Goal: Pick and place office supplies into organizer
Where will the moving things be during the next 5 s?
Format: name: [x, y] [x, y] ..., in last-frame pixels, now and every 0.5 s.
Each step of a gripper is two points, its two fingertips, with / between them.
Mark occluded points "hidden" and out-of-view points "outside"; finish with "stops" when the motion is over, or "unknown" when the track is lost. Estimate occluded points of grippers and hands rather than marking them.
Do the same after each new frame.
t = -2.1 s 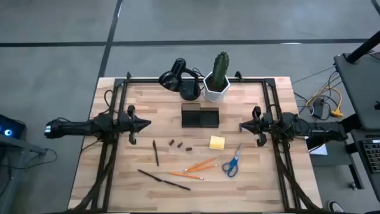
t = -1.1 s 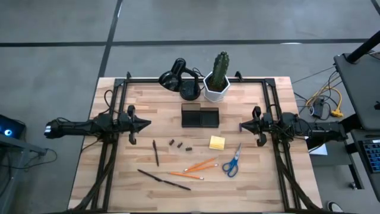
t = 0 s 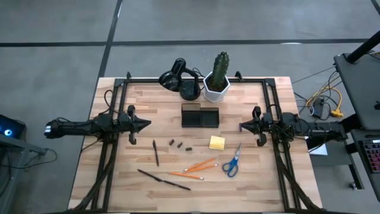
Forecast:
robot's left gripper: [152, 124]/[152, 124] [152, 124]/[152, 124] [152, 124]/[152, 124] [152, 124]/[152, 124] [152, 123]/[152, 123] [151, 121]/[151, 121] [147, 112]/[147, 112] [149, 108]/[148, 111] [146, 100]/[144, 104] [154, 101]/[153, 105] [161, 104]/[161, 108]
robot's right gripper: [240, 125]/[240, 125] [240, 125]/[240, 125] [240, 125]/[240, 125] [240, 125]/[240, 125] [240, 125]/[240, 125] [241, 118]/[241, 118] [245, 107]/[245, 107] [244, 104]/[244, 103] [236, 103]/[238, 100] [232, 104]/[235, 101] [229, 105]/[232, 103]

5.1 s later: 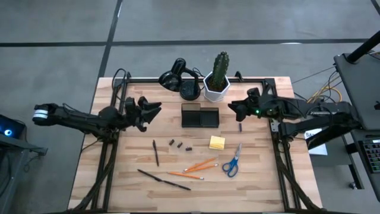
robot's right gripper: [227, 105]/[230, 103] [230, 107]/[235, 105] [232, 109]/[237, 108] [237, 115]/[243, 115] [242, 124]/[247, 124] [238, 126]/[243, 126] [238, 123]/[245, 123] [237, 125]/[244, 124] [237, 127]/[243, 126] stops

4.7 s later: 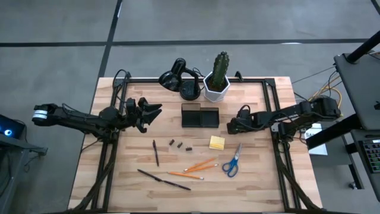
robot's right gripper: [235, 127]/[241, 126] [237, 127]/[240, 126] [238, 127]/[239, 127] [237, 128]/[237, 128] [228, 124]/[228, 124] [220, 118]/[220, 118] [206, 110]/[206, 110] [199, 106]/[199, 106] [187, 115]/[187, 115] [186, 120]/[186, 120] [186, 123]/[186, 122]

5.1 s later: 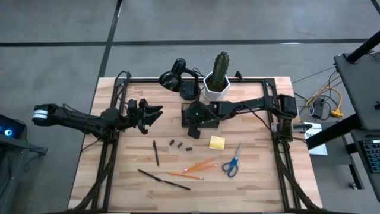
robot's right gripper: [186, 123]/[186, 123] [191, 123]/[191, 123] [191, 122]/[191, 121] [191, 122]/[191, 122] [191, 122]/[192, 120] [191, 122]/[191, 120] [190, 120]/[191, 118] [201, 127]/[202, 123] [211, 144]/[210, 136] [217, 152]/[217, 145] [217, 148]/[217, 141]

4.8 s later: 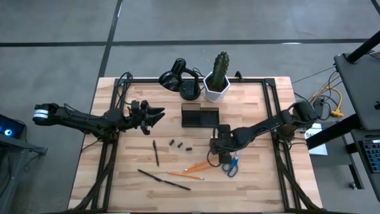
yellow sticky note pad: [217, 143] [217, 143] [217, 143] [217, 143] [217, 143] [214, 141] [211, 133] [210, 122] [208, 114] [208, 115] [208, 118]
robot's right gripper: [218, 148]/[218, 141] [216, 148]/[216, 140] [218, 148]/[218, 141] [219, 148]/[218, 145] [219, 146]/[219, 146] [215, 142]/[215, 142] [212, 133]/[212, 133] [210, 122]/[210, 122] [210, 114]/[210, 114] [210, 114]/[210, 114] [209, 118]/[209, 118]

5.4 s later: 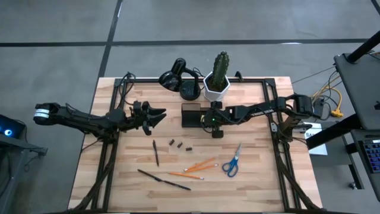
robot's left gripper: [166, 110]/[166, 114] [166, 110]/[166, 114] [166, 110]/[166, 114] [166, 110]/[166, 114] [166, 110]/[166, 114] [166, 110]/[166, 114] [166, 110]/[166, 114] [166, 110]/[166, 114] [166, 110]/[166, 114] [167, 111]/[166, 115] [173, 119]/[175, 122]
robot's right gripper: [209, 120]/[209, 120] [210, 121]/[210, 121] [210, 121]/[210, 121] [211, 123]/[210, 118] [210, 122]/[210, 117] [207, 118]/[208, 113] [201, 121]/[202, 116] [197, 108]/[198, 104] [231, 103]/[232, 99] [240, 106]/[241, 103] [240, 105]/[241, 103]

